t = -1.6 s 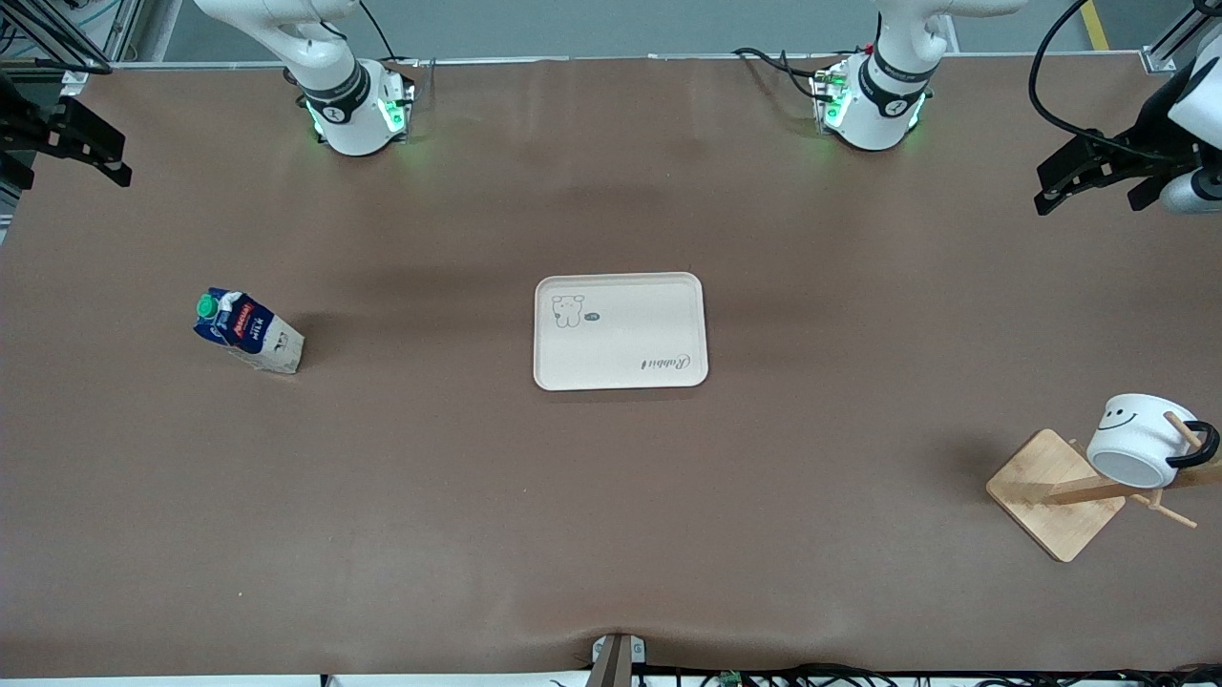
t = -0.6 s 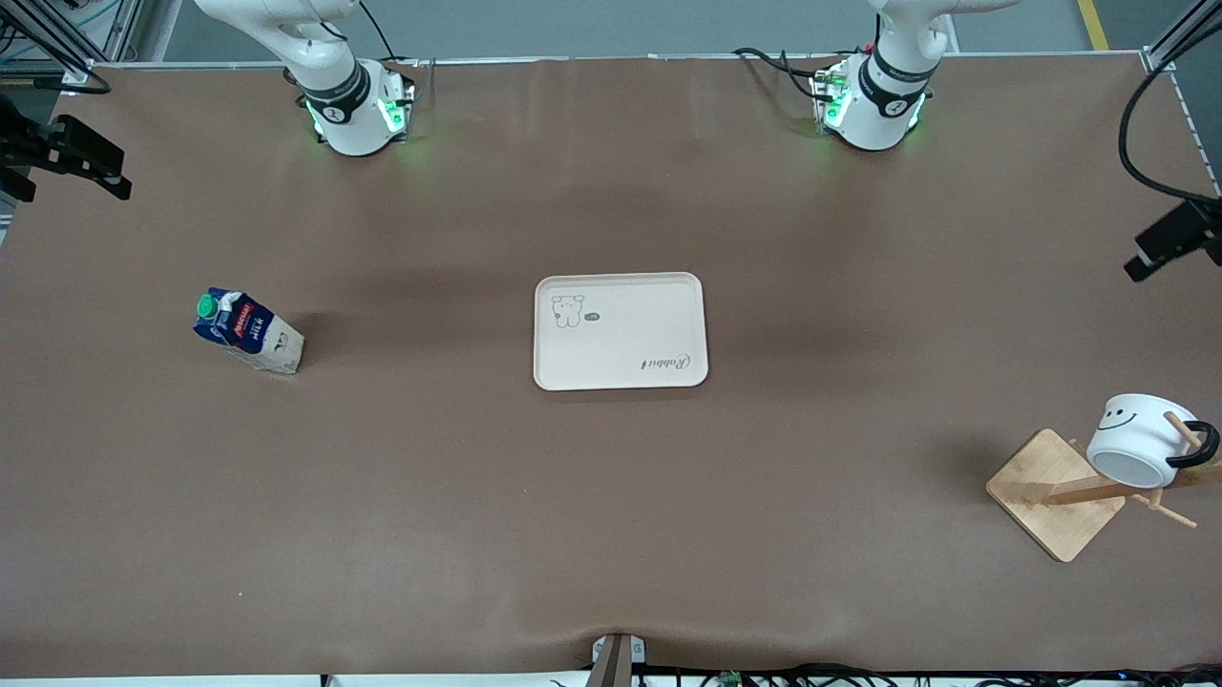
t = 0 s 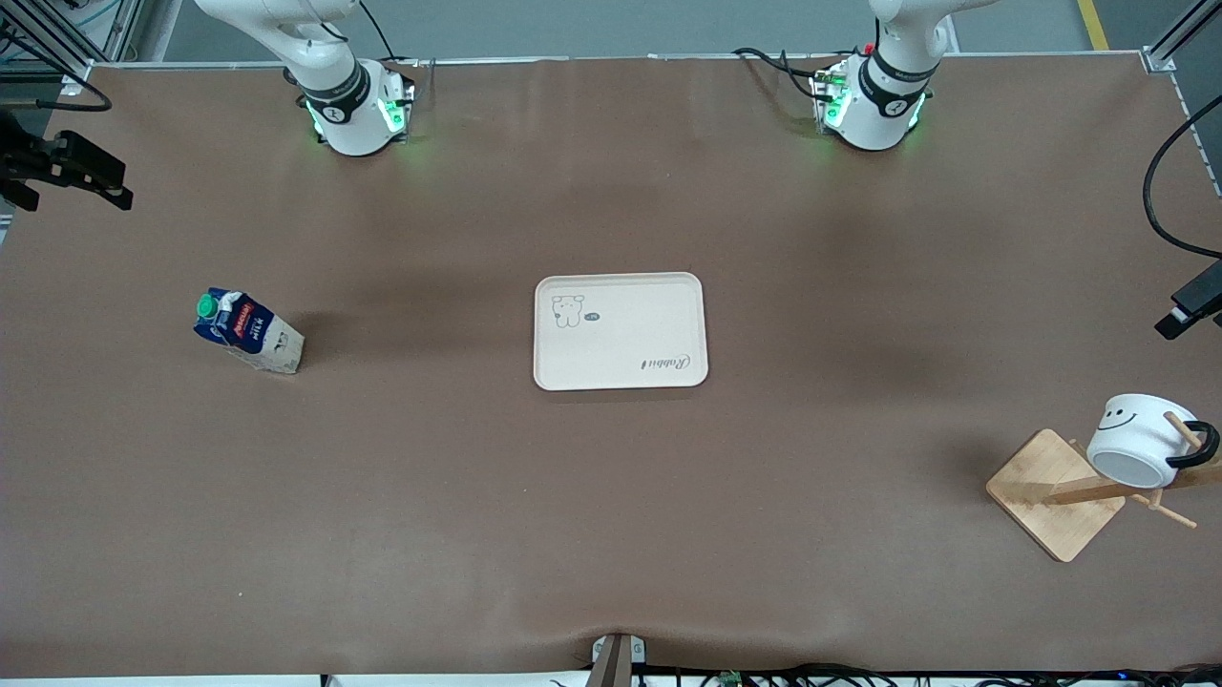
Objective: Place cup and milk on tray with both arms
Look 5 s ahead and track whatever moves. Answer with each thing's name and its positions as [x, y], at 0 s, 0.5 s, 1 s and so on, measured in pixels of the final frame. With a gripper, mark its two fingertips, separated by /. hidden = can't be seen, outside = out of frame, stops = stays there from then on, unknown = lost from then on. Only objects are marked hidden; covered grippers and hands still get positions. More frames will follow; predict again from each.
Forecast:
white smiley cup: [1144, 441] [1144, 441] [1144, 441] [1145, 440] [1148, 440] [1151, 443] [1143, 435] [1117, 413] [1077, 392] [1013, 382] [930, 377]
robot's left gripper: [1162, 335]/[1214, 328] [1152, 364]/[1198, 370] [1122, 392]/[1164, 407] [1117, 408]/[1152, 423] [1126, 424]/[1147, 433] [1129, 428]/[1133, 430] [1123, 424]/[1127, 426] [1096, 395]/[1099, 397] [1063, 377]/[1065, 378] [993, 368]/[996, 368] [909, 367]/[913, 366]
robot's right gripper: [40, 204]/[127, 203] [70, 221]/[152, 219] [75, 223]/[156, 221] [88, 240]/[165, 239] [106, 254]/[177, 255] [118, 278]/[184, 281] [128, 298]/[191, 312] [149, 306]/[210, 318] [161, 324]/[219, 330] [171, 314]/[226, 320] [182, 308]/[236, 314]

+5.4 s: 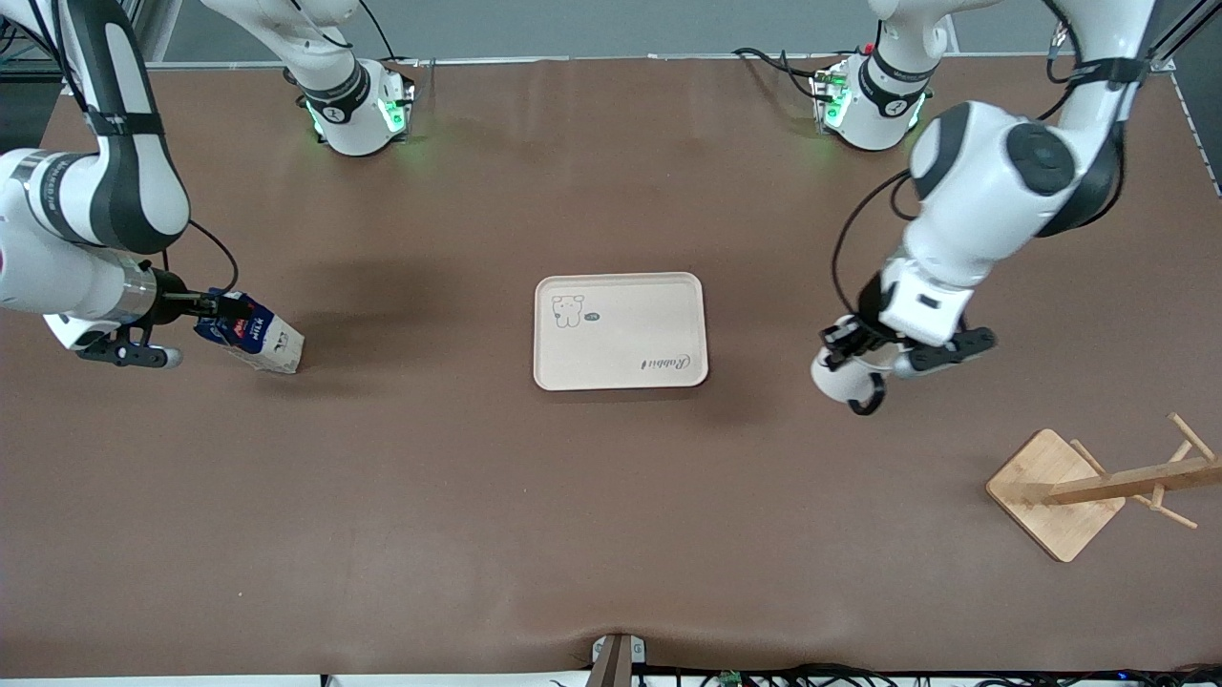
white smiley cup: [848, 374] [739, 343] hidden hidden hidden hidden [674, 307] stops
blue and white milk carton: [248, 330] [248, 330] [254, 321] [256, 294] [265, 311] [319, 318] [414, 312] [500, 315] [540, 316] [564, 314] [575, 313]
robot's left gripper: [824, 364]/[827, 363] [718, 334]/[722, 332] [668, 322]/[671, 320] [649, 314]/[652, 311] [651, 316]/[655, 312] [634, 341]/[664, 315] [691, 367]/[738, 330] [852, 393]/[910, 360] [968, 378]/[1037, 353] [1046, 333]/[1133, 317] [1106, 247]/[1199, 235]
robot's right gripper: [193, 307]/[246, 313] [211, 321]/[245, 325] [217, 311]/[245, 315] [214, 287]/[242, 289] [222, 302]/[253, 303] [282, 306]/[314, 309] [385, 292]/[418, 290] [476, 297]/[508, 294] [527, 303]/[557, 298] [547, 298]/[577, 293] [553, 301]/[582, 298]

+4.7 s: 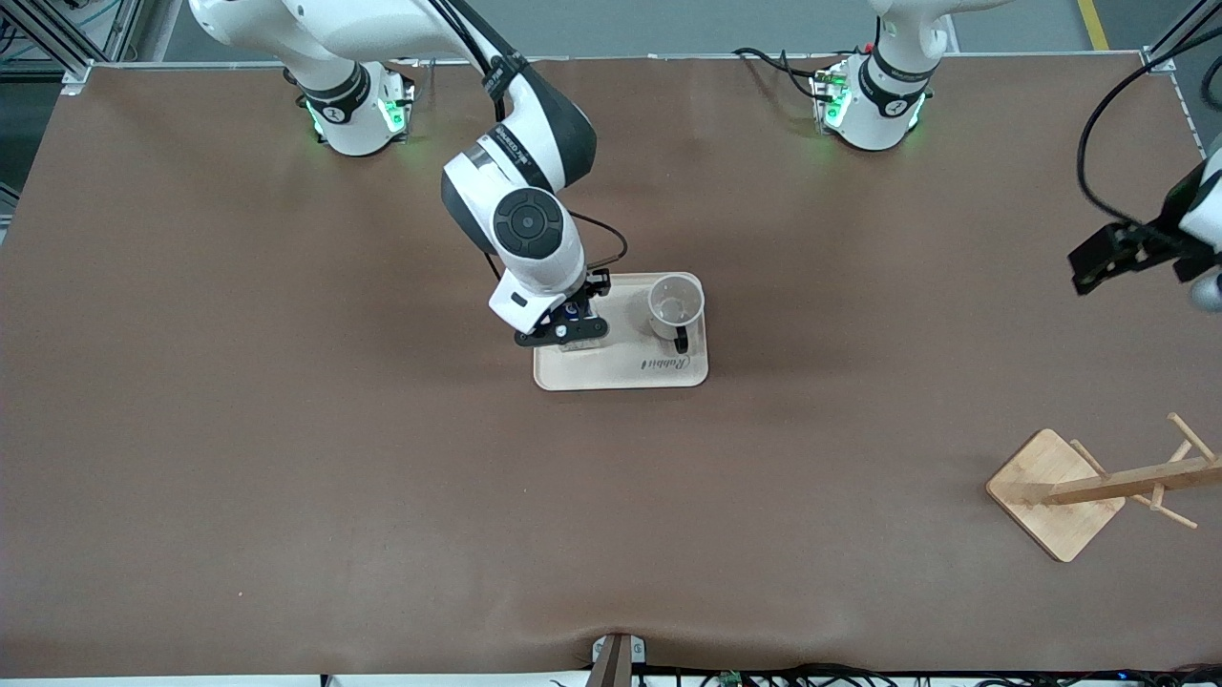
robot's left gripper: [1077, 289]/[1169, 277] [1092, 226]/[1185, 215] [1080, 204]/[1172, 193] [1048, 218]/[1133, 212] [1039, 219]/[1122, 213] [1038, 218]/[1119, 209] [1037, 218]/[1119, 209] [1037, 218]/[1119, 209] [1038, 217]/[1120, 208] [1029, 216]/[1111, 208] [1025, 215]/[1108, 209]
robot's right gripper: [553, 301]/[582, 297] [554, 302]/[583, 300] [544, 303]/[593, 299] [544, 303]/[593, 299] [542, 296]/[594, 292] [513, 288]/[569, 286] [476, 297]/[533, 302] [430, 308]/[487, 318] [373, 304]/[431, 320] [226, 338]/[281, 355] [88, 338]/[153, 352]

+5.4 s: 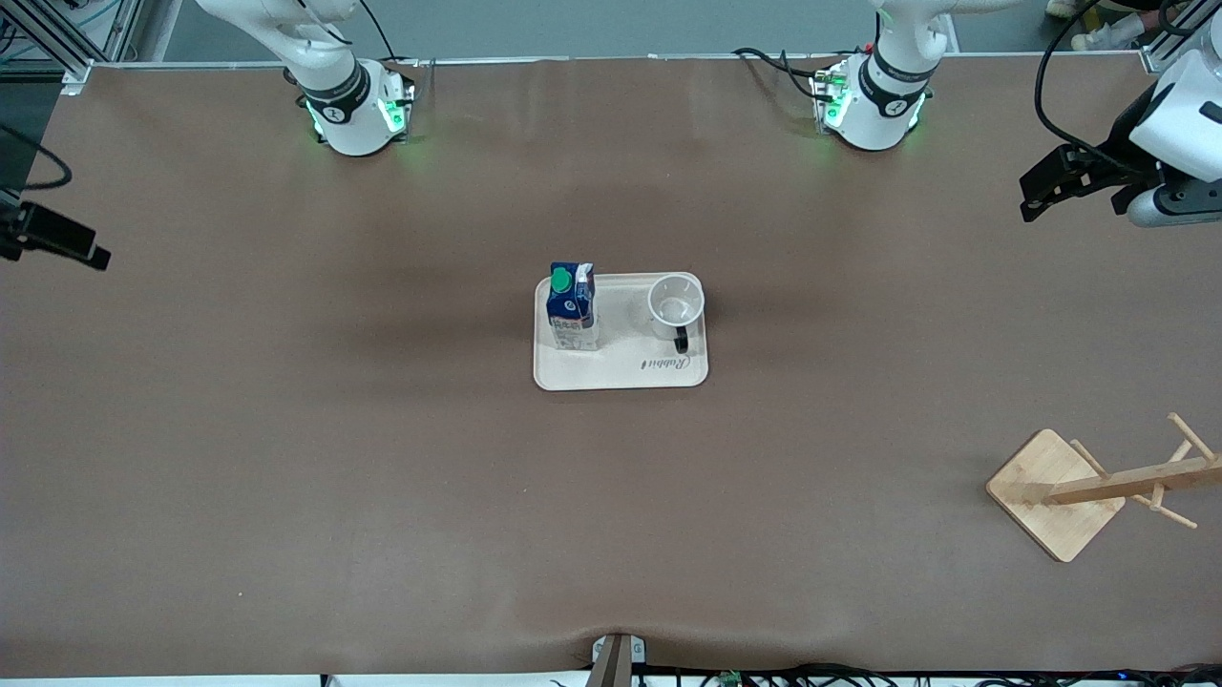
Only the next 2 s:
robot's right gripper: [23, 253]/[104, 262] [52, 238]/[134, 235] [32, 232]/[115, 230] [48, 213]/[127, 208] [51, 212]/[130, 207]

